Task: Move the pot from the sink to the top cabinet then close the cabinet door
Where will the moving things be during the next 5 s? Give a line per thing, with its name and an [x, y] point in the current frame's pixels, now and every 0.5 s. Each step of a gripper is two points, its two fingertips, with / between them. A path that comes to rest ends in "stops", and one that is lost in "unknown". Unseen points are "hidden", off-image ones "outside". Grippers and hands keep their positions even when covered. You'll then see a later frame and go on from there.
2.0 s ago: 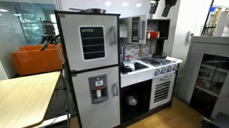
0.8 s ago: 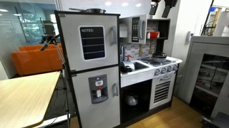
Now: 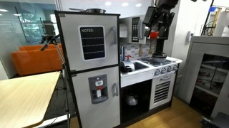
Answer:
gripper: [159, 37]/[147, 36] [151, 47]/[138, 48] [147, 54]/[134, 55] [146, 58]/[134, 60] [143, 63]/[130, 64] [137, 63]/[125, 64] [140, 63]/[128, 64] [137, 65]/[125, 66] [136, 66]/[125, 67] [136, 66]/[125, 68] [136, 70]/[125, 72]

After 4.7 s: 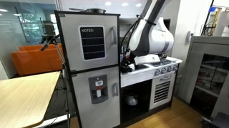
grey lidded pot with black handle: [127, 67] [127, 67] [127, 67] [126, 64] [126, 60] [128, 58] [133, 57] [139, 57] [146, 56] [154, 60] [163, 55]
gripper: [136, 68]/[125, 69] [135, 70]/[125, 72] [132, 72]/[128, 72] [132, 71]/[128, 72] [132, 66]/[127, 66] [133, 60]/[128, 60] [140, 56]/[136, 57] [149, 55]/[143, 56] [156, 52]/[151, 53] [168, 54]/[163, 54] [179, 51]/[174, 51]

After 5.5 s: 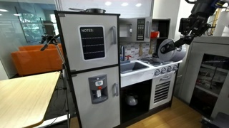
grey lidded pot with black handle: [172, 50] [171, 42] [169, 35] [170, 29] [165, 30] [163, 31] [159, 30] [155, 29] [150, 29] [144, 29] [140, 29]
gripper: [186, 44]/[180, 43] [184, 35]/[178, 32] [181, 28]/[176, 24] [182, 21]/[178, 16] [177, 23]/[174, 17] [176, 24]/[173, 18] [172, 24]/[170, 18] [168, 24]/[166, 18] [162, 25]/[161, 18] [157, 25]/[156, 19] [154, 27]/[153, 21]

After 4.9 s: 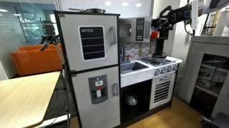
grey lidded pot with black handle: [140, 29] [137, 29] [134, 30] [132, 30] [130, 30] [127, 30] [124, 30] stops
gripper: [154, 27]/[153, 21] [150, 26]/[149, 21] [144, 28]/[143, 23] [143, 30]/[142, 24] [140, 29]/[139, 24] [137, 30]/[136, 25] [136, 32]/[135, 27] [135, 32]/[134, 27] [134, 32]/[133, 27] [135, 34]/[134, 23] [137, 34]/[136, 23]

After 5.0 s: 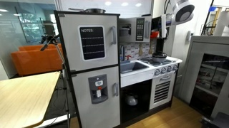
gripper: [137, 34]/[136, 23] [143, 33]/[141, 21] [149, 32]/[147, 20] [161, 31]/[158, 17] [172, 29]/[165, 17] [176, 29]/[168, 20] [177, 31]/[169, 26] [173, 31]/[165, 27] [163, 28]/[156, 24] [148, 27]/[142, 24] [138, 31]/[132, 30]

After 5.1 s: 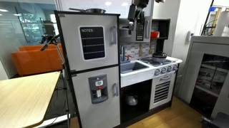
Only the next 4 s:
gripper: [137, 31]/[131, 31] [138, 32]/[133, 33] [140, 32]/[135, 34] [137, 31]/[132, 34] [136, 32]/[131, 35] stops

